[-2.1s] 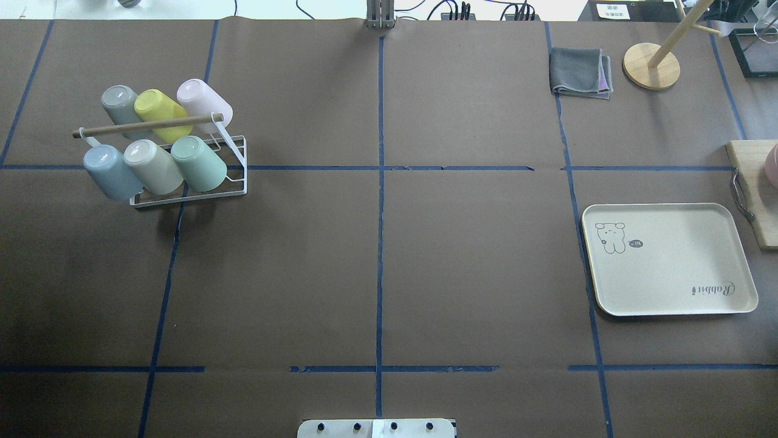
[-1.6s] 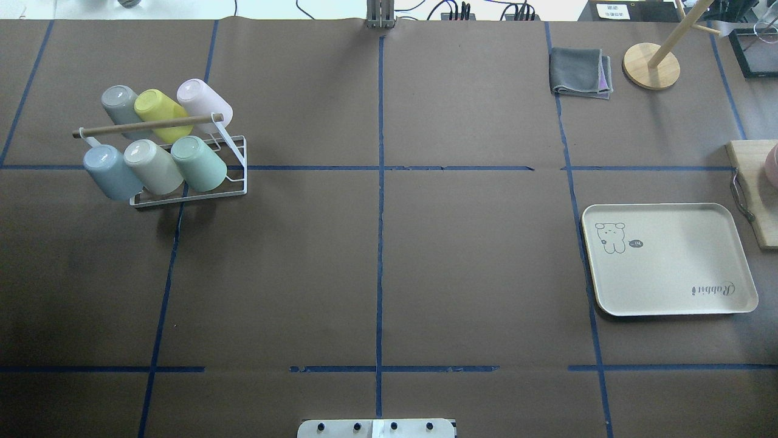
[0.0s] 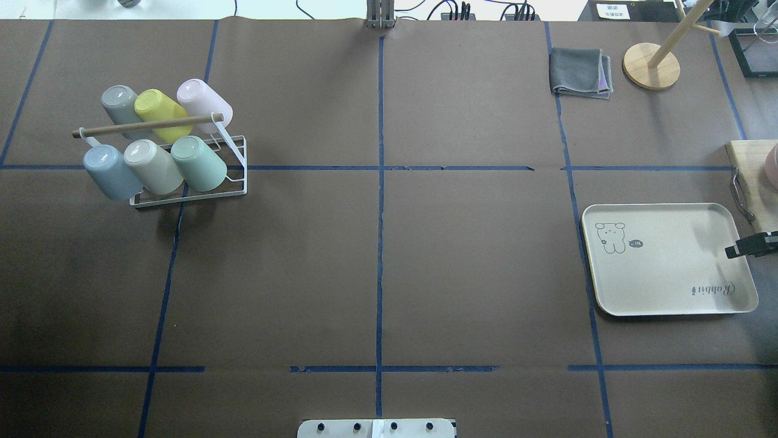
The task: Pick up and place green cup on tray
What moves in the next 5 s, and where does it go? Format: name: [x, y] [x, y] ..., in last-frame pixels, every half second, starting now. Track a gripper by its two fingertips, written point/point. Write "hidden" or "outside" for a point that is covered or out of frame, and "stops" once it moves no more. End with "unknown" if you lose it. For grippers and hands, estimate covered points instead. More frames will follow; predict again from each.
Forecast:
cream rabbit tray: [669, 259] [669, 259] [669, 259] [669, 260] [663, 264] [647, 254] [620, 228] [534, 201] [446, 185] [399, 218] [380, 240]
robot's right gripper: [728, 254]/[753, 253] [734, 257]/[748, 257] [735, 259]/[746, 259] [737, 260]/[744, 260] [736, 259]/[738, 259] [724, 253]/[726, 253] [698, 231]/[699, 231] [609, 199]/[611, 199] [522, 194]/[524, 195] [469, 223]/[471, 223] [456, 243]/[458, 243]

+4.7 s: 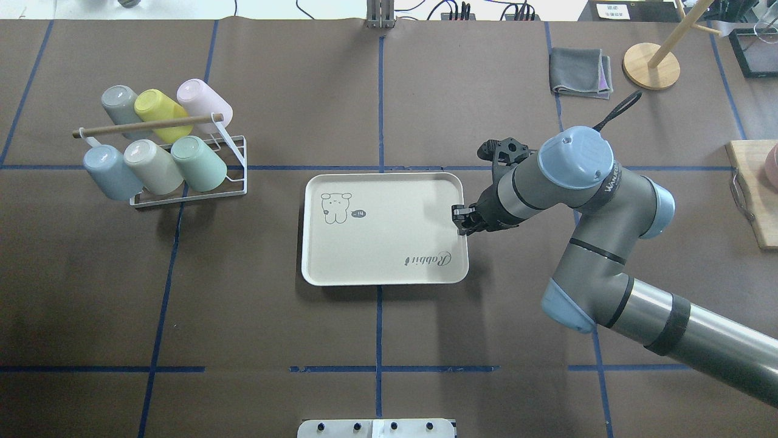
cream rabbit tray: [384, 229] [380, 242] [382, 249] stops
robot's right gripper: [462, 230]/[464, 231] [456, 245]/[458, 245] [457, 250]/[459, 250] [458, 251]/[461, 251] [456, 230]/[483, 233] [513, 166]/[557, 168] [650, 118]/[698, 107] outside outside outside outside

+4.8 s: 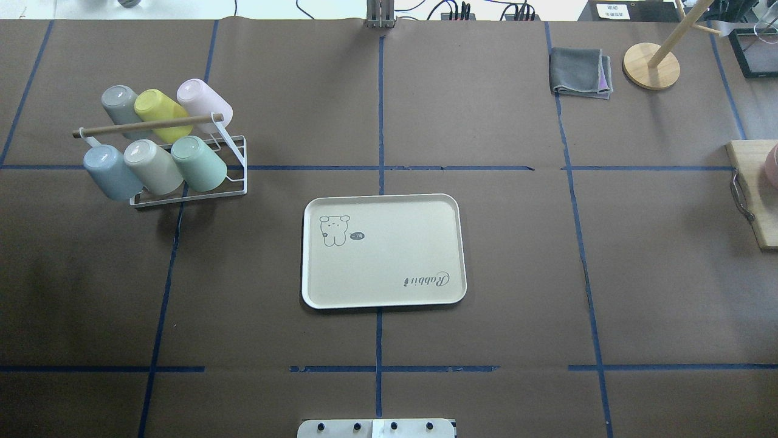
robot's left gripper: outside outside [63, 66]/[87, 109] [133, 93]/[149, 145] [152, 93]/[143, 149] [140, 100]/[110, 149] [163, 117]/[127, 162] [184, 133]/[142, 172] [200, 136]/[160, 172] [211, 137]/[174, 171] [212, 140]/[175, 173]

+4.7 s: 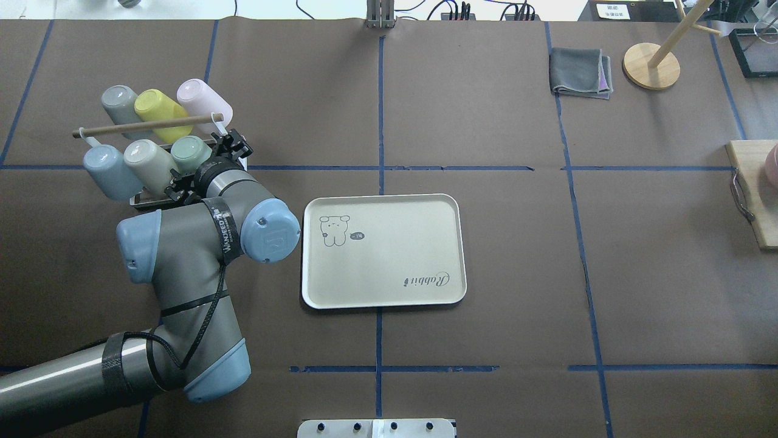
green cup: [198, 163] [198, 163] [198, 162] [198, 160] [197, 158] [196, 153] [185, 124] [172, 107] [168, 117] hidden hidden
robot's left gripper: [212, 138]/[175, 171] [212, 141]/[176, 174] [214, 145]/[179, 176] [216, 146]/[181, 177] [211, 147]/[185, 170] [210, 140]/[186, 162] [204, 116]/[179, 140] [198, 97]/[172, 123] [198, 110]/[181, 144] [227, 130]/[230, 171] [256, 146]/[277, 182]

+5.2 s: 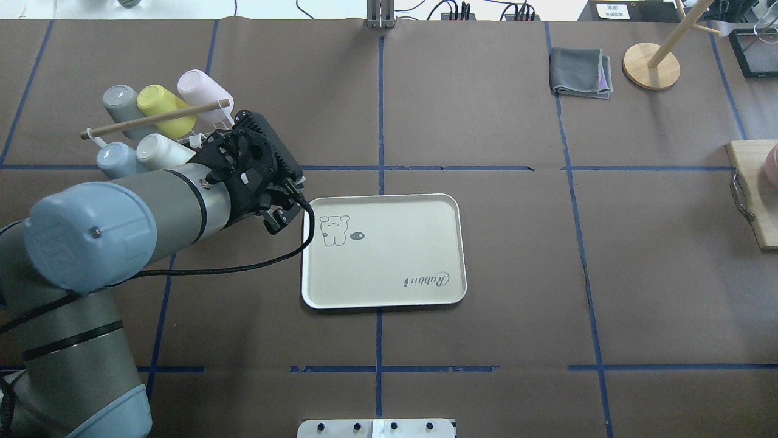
green cup: hidden [327, 162] [342, 173] [347, 186] [365, 195] [389, 202] [383, 207] stops
robot's left gripper: [276, 152]/[301, 184] [315, 148]/[345, 170] [336, 160]/[364, 176] [347, 177]/[372, 194] [365, 183]/[393, 206] [382, 187]/[409, 212] [367, 193]/[396, 221] [360, 197]/[388, 227] [365, 182]/[395, 216] [345, 149]/[377, 183] [339, 128]/[373, 165]

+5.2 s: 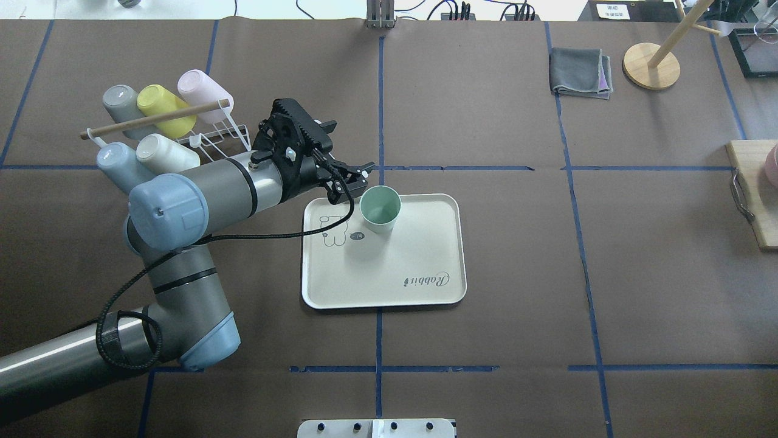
robot's left gripper: [326, 122]/[362, 161] [263, 106]/[294, 152] [157, 88]/[193, 126] outside/[50, 95] outside outside outside stops

